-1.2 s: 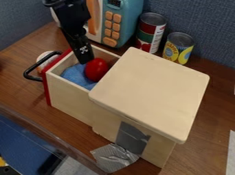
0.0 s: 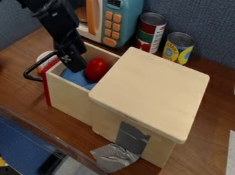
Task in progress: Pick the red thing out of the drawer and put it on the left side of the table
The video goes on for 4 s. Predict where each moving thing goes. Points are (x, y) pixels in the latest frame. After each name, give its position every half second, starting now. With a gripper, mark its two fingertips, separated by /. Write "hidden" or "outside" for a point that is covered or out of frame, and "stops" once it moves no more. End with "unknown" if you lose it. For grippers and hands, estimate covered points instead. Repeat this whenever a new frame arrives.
red toy tomato: (97, 70) (94, 68) (92, 66) (92, 51) (93, 27) (67, 10) (37, 22) (32, 29) (33, 42)
wooden drawer with red front: (81, 83) (78, 81) (76, 79) stops
blue cloth: (86, 77) (85, 76) (83, 74) (82, 73) stops
black robot gripper: (79, 71)/(85, 54) (80, 69)/(85, 56) (81, 66)/(85, 59) (80, 51)/(85, 46) (79, 28)/(84, 22) (55, 10)/(60, 5) (31, 18)/(35, 14) (26, 25)/(30, 21) (27, 38)/(31, 33)

